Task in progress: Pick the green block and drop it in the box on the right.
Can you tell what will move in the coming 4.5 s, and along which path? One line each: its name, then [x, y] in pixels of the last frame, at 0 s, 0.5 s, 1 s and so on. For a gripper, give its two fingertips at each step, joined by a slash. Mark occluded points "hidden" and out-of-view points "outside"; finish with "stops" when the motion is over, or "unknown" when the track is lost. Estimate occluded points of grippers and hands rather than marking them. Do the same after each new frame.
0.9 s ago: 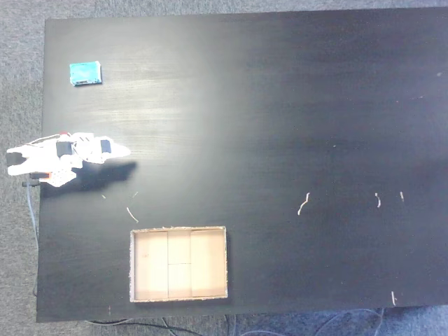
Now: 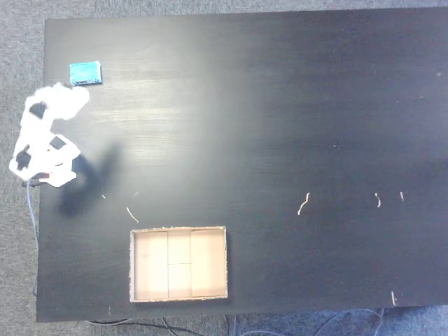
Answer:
turquoise green block: [85, 74] [85, 74] [87, 78] [102, 75] [139, 119] [145, 262] [177, 264] stops
gripper: [89, 91]/[89, 91] [83, 80]/[83, 72] [83, 91]/[83, 76] [85, 90]/[85, 80] [156, 143]/[163, 135] [152, 262]/[161, 261] [156, 264]/[177, 261] [109, 164]/[111, 160] [136, 161]/[136, 161] [132, 149]/[132, 149]

